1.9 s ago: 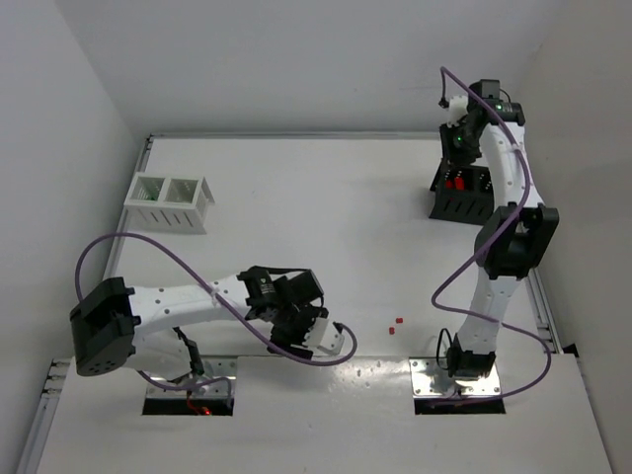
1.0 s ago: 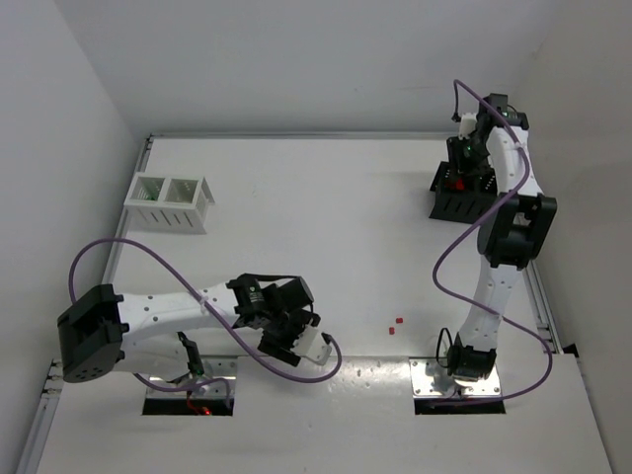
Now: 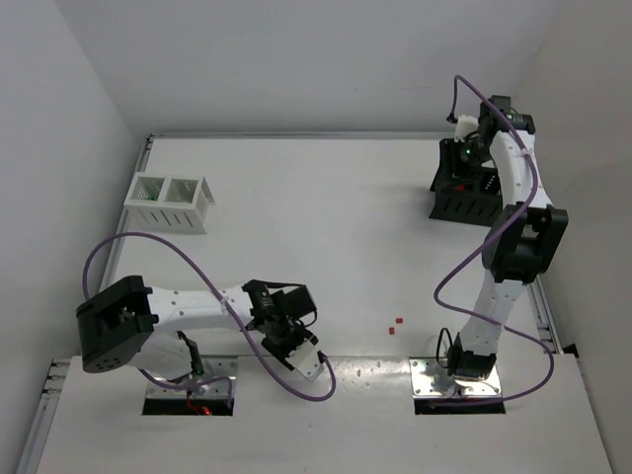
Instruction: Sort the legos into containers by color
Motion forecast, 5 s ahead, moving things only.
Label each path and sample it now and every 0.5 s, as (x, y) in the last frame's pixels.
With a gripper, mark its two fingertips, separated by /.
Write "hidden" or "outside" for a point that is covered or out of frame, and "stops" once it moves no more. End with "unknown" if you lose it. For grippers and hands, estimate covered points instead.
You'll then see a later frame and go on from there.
robot's left gripper: (296, 343)/(285, 354) (293, 348)/(289, 352) (296, 333)/(296, 333) (301, 290)/(297, 300) (297, 327)/(287, 343) (299, 327)/(294, 335) (299, 327)/(297, 330) (285, 239)/(285, 242) (184, 177)/(186, 179) (177, 182)/(179, 184) (179, 182)/(190, 191)
robot's right gripper: (437, 187)/(450, 187) (436, 190)/(450, 190) (431, 197)/(443, 196) (423, 202)/(434, 200) (422, 204)/(434, 202) (423, 207)/(435, 204) (423, 207)/(435, 205) (424, 210)/(436, 207) (424, 216)/(436, 213) (421, 237)/(432, 232) (414, 281)/(424, 273)

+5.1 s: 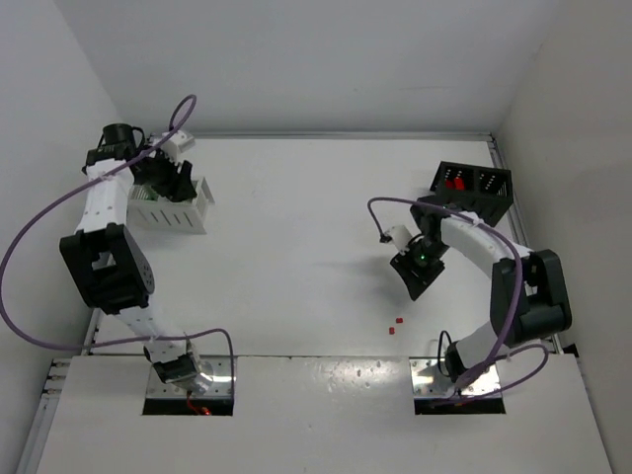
robot's left gripper: (187, 184)/(198, 193) (217, 202)/(226, 217) (219, 202)/(228, 217) (218, 201)/(229, 214) (217, 200)/(228, 214) (211, 199)/(233, 222) (211, 194)/(236, 215) (217, 197)/(242, 217) (215, 198)/(240, 217) (216, 198)/(242, 216) (212, 202)/(240, 220)
robot's right gripper: (413, 297)/(422, 288) (401, 308)/(407, 296) (401, 322)/(405, 308) (399, 321)/(401, 311) (403, 320)/(403, 316) (400, 316)/(400, 313) (389, 225)/(391, 223) (462, 163)/(465, 162) (452, 178)/(465, 173) (414, 252)/(419, 248) (387, 318)/(390, 307)

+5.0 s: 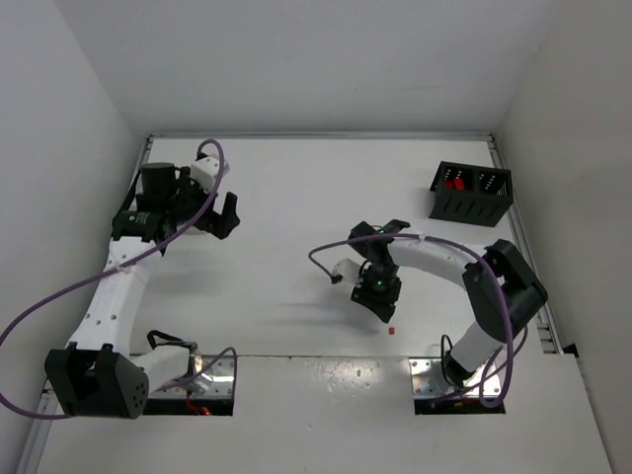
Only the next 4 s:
robot's right gripper: (386, 320)/(389, 309) (389, 333)/(390, 318) (391, 337)/(391, 319) (395, 331)/(395, 326) (382, 320)/(382, 316) (378, 240)/(380, 237) (463, 171)/(467, 169) (457, 182)/(468, 177) (441, 203)/(454, 199)

